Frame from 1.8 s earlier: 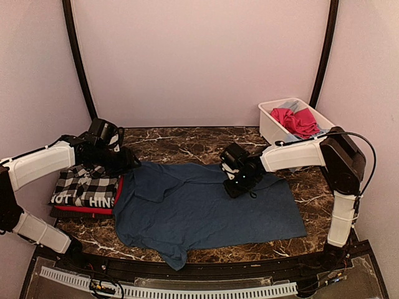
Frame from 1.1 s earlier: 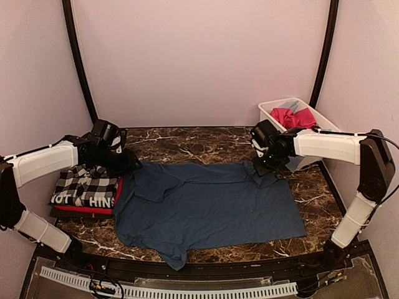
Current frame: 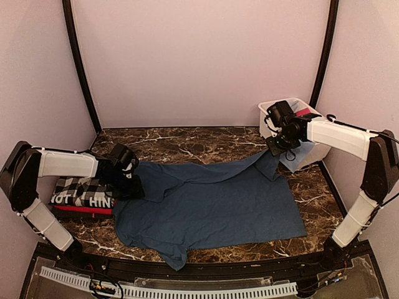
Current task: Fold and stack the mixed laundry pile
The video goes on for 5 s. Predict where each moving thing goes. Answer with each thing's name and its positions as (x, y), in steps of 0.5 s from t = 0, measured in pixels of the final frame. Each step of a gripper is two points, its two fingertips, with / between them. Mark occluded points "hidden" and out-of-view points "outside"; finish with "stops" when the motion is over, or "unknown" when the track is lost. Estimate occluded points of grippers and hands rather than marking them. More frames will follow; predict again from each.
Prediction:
dark blue T-shirt: (205, 206) (205, 203) (206, 199) (206, 197) (205, 201) (204, 205) stops
robot's left gripper: (135, 197)/(145, 195) (141, 172)/(142, 172) (141, 139)/(141, 139) (139, 138)/(139, 138) (136, 169)/(137, 169) (138, 188)/(138, 188) (139, 190)/(139, 190) (137, 192)/(140, 188) (129, 176)/(138, 167) (127, 176)/(137, 169) (144, 186)/(156, 183)
robot's right gripper: (277, 147)/(277, 147) (278, 133)/(279, 133) (271, 118)/(271, 117) (275, 136)/(275, 136) (280, 147)/(281, 147) (278, 172)/(279, 172) (280, 180)/(286, 175) (278, 178)/(289, 169) (215, 175)/(223, 167) (172, 201)/(176, 195) (216, 170)/(223, 166)

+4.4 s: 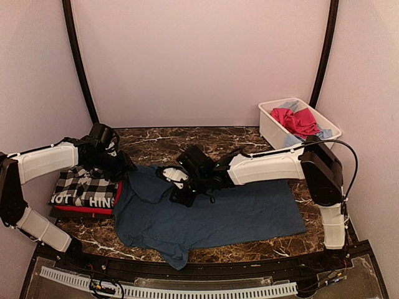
dark blue T-shirt: (204, 206) (204, 206) (207, 205) (212, 205) (216, 204) stops
robot's left gripper: (127, 176)/(137, 169) (142, 184)/(153, 180) (152, 189)/(163, 186) (155, 184)/(167, 181) (140, 184)/(149, 180) (143, 189)/(150, 185) (143, 188)/(150, 185) stops
robot's right gripper: (172, 199)/(175, 194) (212, 173)/(218, 169) (236, 176)/(242, 173) (250, 175)/(257, 173) (202, 175)/(206, 172) (182, 196)/(185, 193) (179, 197)/(182, 194) (182, 193)/(182, 193) (183, 188)/(184, 187) (179, 197)/(183, 192) (177, 193)/(179, 191)

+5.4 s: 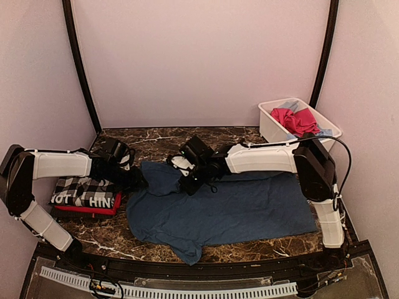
robot's left gripper: (139, 189)/(148, 185) (139, 192)/(148, 188) (145, 195)/(155, 191) (153, 194)/(162, 189) (152, 206)/(162, 201) (162, 195)/(170, 189) (152, 179)/(161, 171) (145, 194)/(153, 187) (156, 204)/(164, 198) (152, 201)/(156, 198) (161, 173)/(170, 168)
robot's right gripper: (182, 188)/(183, 187) (194, 200)/(194, 199) (196, 196)/(196, 195) (198, 192)/(199, 192) (199, 192)/(199, 191) (199, 191)/(199, 191) (198, 188)/(198, 188) (200, 189)/(200, 188) (199, 190)/(199, 190) (196, 195)/(204, 189) (233, 178)/(244, 172)

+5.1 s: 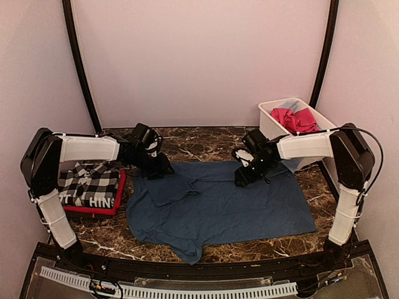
dark blue T-shirt: (216, 204) (206, 207) (203, 208) (203, 208) (204, 208) (204, 208) stops
robot's left gripper: (164, 176)/(174, 173) (146, 183)/(155, 179) (143, 182)/(152, 179) (141, 183)/(150, 180) (139, 183)/(148, 180) (138, 183)/(148, 180) (138, 183)/(147, 180) (138, 183)/(147, 180) (137, 182)/(147, 179) (141, 166)/(151, 162) (149, 183)/(159, 180)
robot's right gripper: (236, 185)/(247, 179) (223, 194)/(234, 189) (256, 174)/(264, 171) (267, 182)/(271, 181) (277, 182)/(286, 180) (280, 175)/(283, 174) (282, 176)/(286, 175) (282, 174)/(285, 173) (284, 172)/(286, 171) (264, 158)/(269, 157) (258, 176)/(262, 175)

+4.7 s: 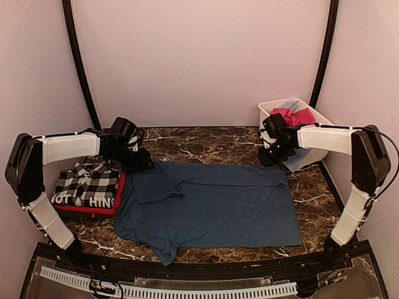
dark blue T-shirt: (205, 207) (206, 203) (207, 199) (207, 199) (206, 195) (205, 188) (204, 183) stops
robot's left gripper: (145, 170)/(155, 167) (149, 186)/(159, 183) (148, 165)/(161, 161) (142, 201)/(155, 200) (148, 179)/(161, 176) (152, 171)/(163, 168) (150, 154)/(161, 150) (138, 170)/(150, 167) (131, 193)/(144, 188) (129, 190)/(141, 185) (126, 191)/(139, 185)
robot's right gripper: (261, 163)/(266, 162) (257, 172)/(261, 171) (260, 154)/(271, 152) (256, 197)/(268, 194) (248, 180)/(260, 178) (243, 171)/(254, 169) (244, 156)/(255, 154) (260, 182)/(272, 180) (285, 208)/(295, 211) (290, 210)/(298, 214) (289, 212)/(294, 214)

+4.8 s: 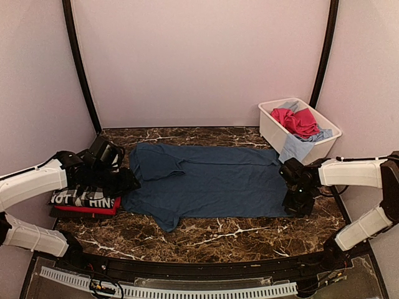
robot's left gripper: (127, 191)/(140, 186) (125, 199)/(138, 194) (126, 215)/(135, 212) (132, 217)/(140, 215) (134, 214)/(137, 213) (126, 212)/(127, 212) (125, 214)/(132, 212) (133, 215)/(138, 214) (130, 216)/(138, 214) (131, 214)/(132, 214) (127, 202)/(128, 202)
robot's right gripper: (289, 212)/(296, 215) (290, 210)/(290, 210) (300, 203)/(300, 203) (299, 205)/(300, 205) (299, 205)/(300, 206) (301, 204)/(302, 204) (302, 205)/(302, 205) (302, 205)/(302, 205) (302, 205)/(303, 205) (303, 205)/(304, 205) (306, 201)/(307, 201)

